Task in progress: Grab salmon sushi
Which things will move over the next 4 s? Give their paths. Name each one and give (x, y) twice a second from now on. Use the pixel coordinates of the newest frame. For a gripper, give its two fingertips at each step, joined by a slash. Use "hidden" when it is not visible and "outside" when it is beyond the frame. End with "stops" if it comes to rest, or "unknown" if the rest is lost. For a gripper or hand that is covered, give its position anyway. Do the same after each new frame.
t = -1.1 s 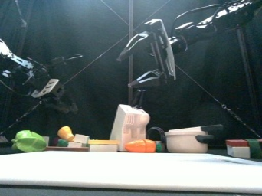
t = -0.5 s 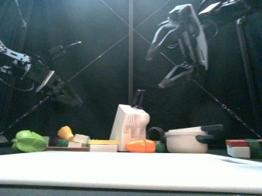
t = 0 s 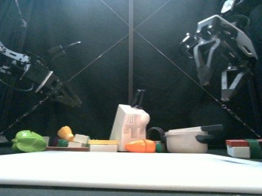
right gripper: (204, 85)/(225, 101) (237, 113)/(254, 116) (256, 128)/(260, 128) (260, 133)/(260, 134) (260, 140)/(260, 143) (257, 147)/(260, 152) (255, 150)/(260, 157) stops

